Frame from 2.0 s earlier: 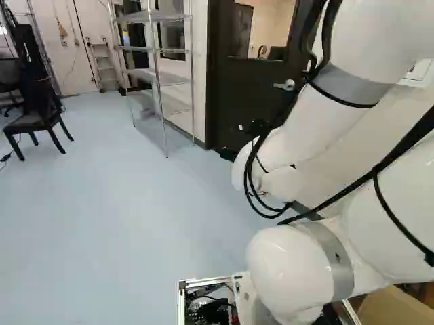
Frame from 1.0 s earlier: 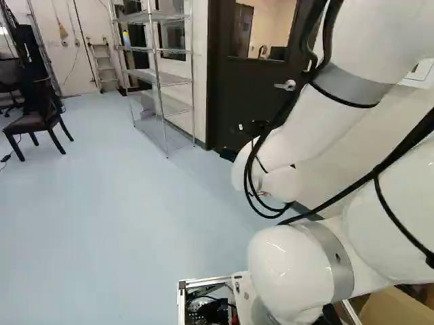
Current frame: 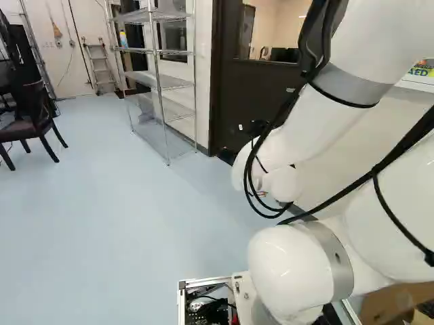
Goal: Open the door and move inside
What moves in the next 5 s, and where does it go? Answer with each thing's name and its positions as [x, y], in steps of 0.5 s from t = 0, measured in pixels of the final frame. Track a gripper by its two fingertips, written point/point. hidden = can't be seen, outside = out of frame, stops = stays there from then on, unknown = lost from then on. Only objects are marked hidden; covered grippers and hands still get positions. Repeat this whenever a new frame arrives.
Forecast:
dark door with window: [264, 88] [268, 90] [266, 93] [252, 93] [239, 93] [223, 94] [205, 97] [186, 101] stops
robot's right gripper: [225, 147]/[254, 146] [225, 147]/[254, 146] [225, 147]/[254, 146] [225, 147]/[254, 146] [225, 147]/[254, 146] [225, 147]/[254, 146] [225, 147]/[254, 146] [225, 147]/[254, 146] [225, 147]/[254, 146] [224, 145]/[254, 144] [224, 134]/[252, 133]

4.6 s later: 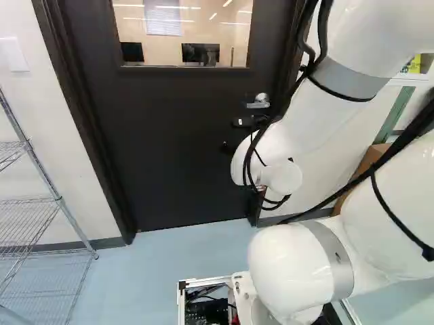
robot's right gripper: [224, 143]/[253, 142] [223, 132]/[252, 131] [223, 123]/[252, 122] [223, 114]/[253, 113] [225, 104]/[254, 104] [226, 98]/[255, 99] [226, 94]/[255, 95] [225, 96]/[252, 96] [224, 103]/[251, 104] [224, 111]/[250, 111] [225, 118]/[250, 118]

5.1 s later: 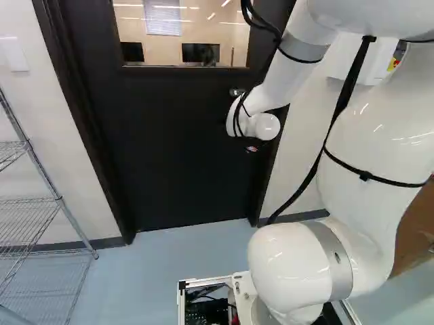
dark door with window: [186, 104] [186, 103] [185, 103] [185, 103] [184, 102] [183, 102] [181, 101] [179, 101] [176, 100] [173, 99] [171, 99]
robot's right gripper: [225, 119]/[250, 119] [225, 125]/[250, 125] [227, 124]/[252, 125] [234, 121]/[258, 126] [240, 118]/[262, 126] [238, 115]/[259, 123] [231, 113]/[252, 121] [215, 115]/[236, 118] [202, 116]/[223, 115] [197, 114]/[217, 113] [195, 115]/[215, 114]

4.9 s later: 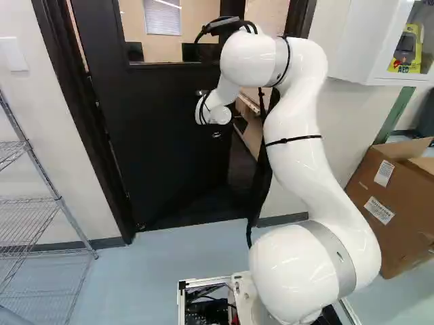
robot's right gripper: [195, 114]/[215, 113] [195, 117]/[216, 116] [196, 120]/[217, 118] [196, 120]/[218, 118] [195, 118]/[219, 116] [196, 118]/[221, 116] [200, 122]/[227, 120] [205, 125]/[233, 123] stops

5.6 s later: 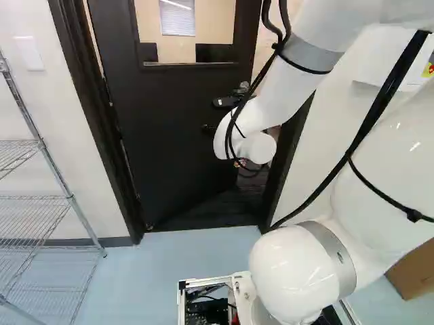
dark door with window: [183, 100] [182, 102] [180, 104] [177, 106] [174, 109] [172, 111] [172, 111] [171, 111] [171, 111] [168, 110] [164, 108]
robot's right gripper: [205, 125]/[233, 123] [205, 125]/[233, 123] [205, 125]/[233, 123] [205, 125]/[233, 123] [205, 125]/[233, 123] [205, 125]/[233, 123] [205, 124]/[232, 122] [209, 121]/[236, 123] [210, 118]/[236, 123] [203, 116]/[228, 120] [196, 114]/[221, 118]

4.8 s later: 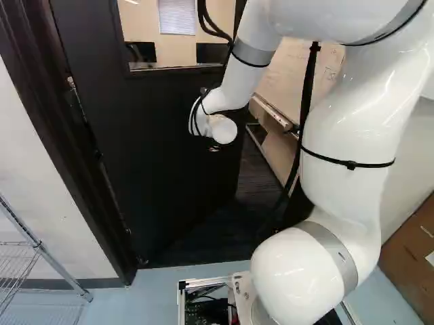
dark door with window: [165, 109] [161, 108] [156, 106] [150, 106] [144, 105] [138, 104] [130, 104] [123, 104] [116, 104] [112, 104] [111, 104]
robot's right gripper: [199, 115]/[224, 119] [192, 113]/[217, 117] [186, 111]/[210, 115] [180, 109]/[204, 113] [172, 108]/[195, 111] [160, 108]/[184, 110] [147, 108]/[171, 108] [136, 109]/[161, 107] [135, 109]/[159, 107] [138, 109]/[162, 108] [146, 110]/[171, 109]

